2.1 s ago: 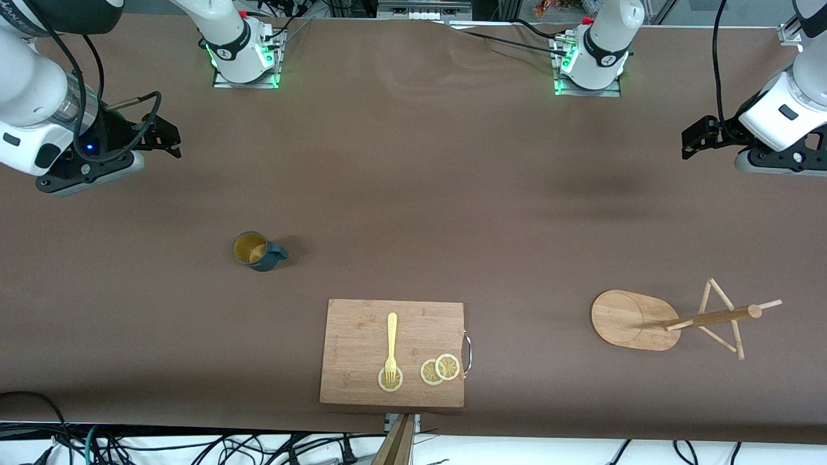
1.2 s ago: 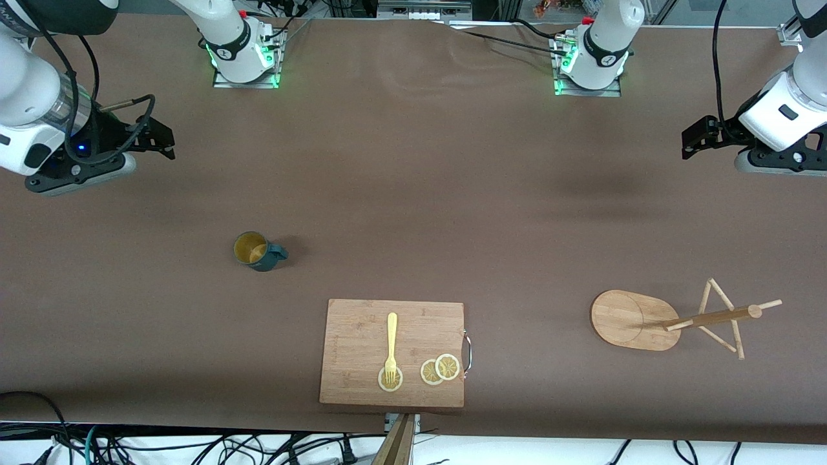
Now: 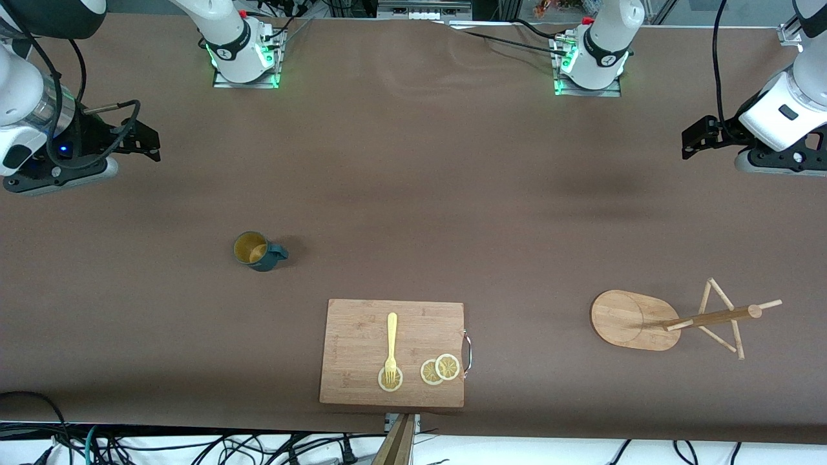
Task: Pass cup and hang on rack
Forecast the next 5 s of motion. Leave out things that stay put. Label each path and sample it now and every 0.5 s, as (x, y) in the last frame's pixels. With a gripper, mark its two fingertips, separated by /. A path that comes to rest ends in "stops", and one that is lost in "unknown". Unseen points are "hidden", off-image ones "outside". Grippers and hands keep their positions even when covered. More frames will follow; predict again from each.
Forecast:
teal mug with yellow interior: (258, 252) (258, 252) (258, 252) (258, 252) (262, 251) (268, 251) (332, 238) (422, 210) (462, 193) (471, 188) (474, 187)
robot's left gripper: (685, 154)/(736, 158) (685, 154)/(736, 158) (685, 154)/(736, 158) (685, 154)/(736, 158) (685, 154)/(736, 158) (685, 154)/(736, 158) (685, 154)/(736, 158) (685, 154)/(736, 158) (684, 155)/(734, 159) (681, 157)/(731, 161) (661, 149)/(707, 161)
robot's right gripper: (104, 169)/(156, 157) (121, 177)/(170, 169) (185, 225)/(225, 220) (206, 241)/(241, 237) (224, 249)/(247, 246) (241, 250)/(243, 250) (304, 237)/(306, 237) (404, 206)/(405, 206) (445, 185)/(446, 186) (456, 180)/(458, 180) (434, 186)/(461, 191)

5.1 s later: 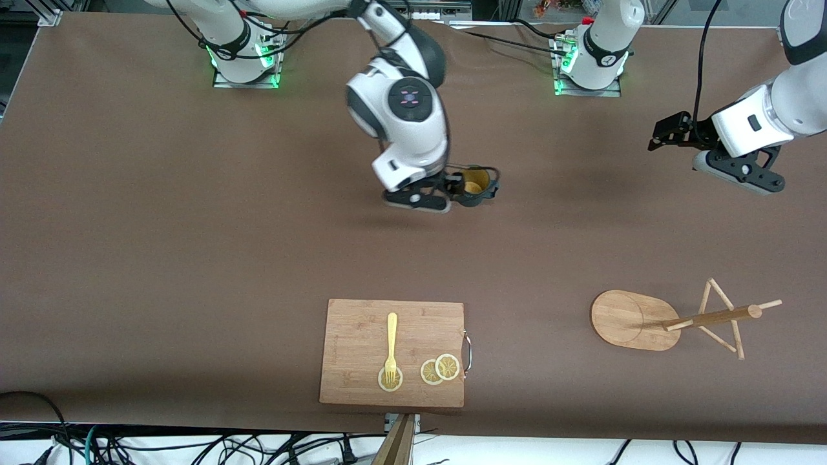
teal mug with yellow interior: (476, 186) (476, 186) (476, 186) (476, 186) (476, 186) (474, 186) (477, 188) (510, 192) (577, 197) (638, 207) (677, 234)
robot's left gripper: (651, 146)/(691, 164) (610, 153)/(632, 187) (561, 168)/(572, 204) (520, 173)/(524, 208) (498, 169)/(500, 201) (486, 176)/(487, 192) (484, 185)/(485, 192) (519, 189)/(520, 197) (594, 181)/(593, 190) (649, 198)/(647, 206) (694, 225)/(688, 230)
robot's right gripper: (411, 192)/(447, 197) (288, 215)/(330, 225) (158, 190)/(204, 193) (110, 145)/(157, 146) (108, 135)/(158, 136) (105, 142)/(156, 142) stops

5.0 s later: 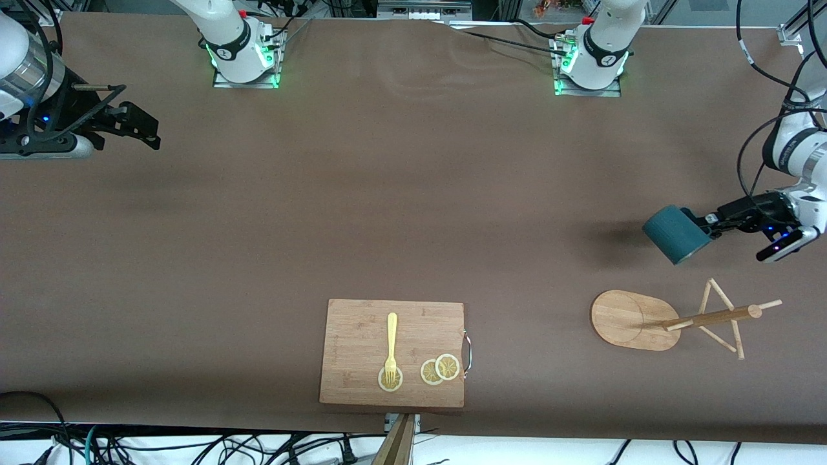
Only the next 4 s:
teal mug with yellow interior: (677, 234) (696, 249) (704, 263) (711, 280) (706, 287) stops
robot's left gripper: (693, 225)/(688, 229) (714, 238)/(706, 240) (727, 252)/(718, 251) (728, 272)/(719, 271) (727, 277)/(718, 275) (739, 273)/(709, 266) (743, 234)/(738, 231) (722, 206)/(750, 210) (651, 206)/(697, 215)

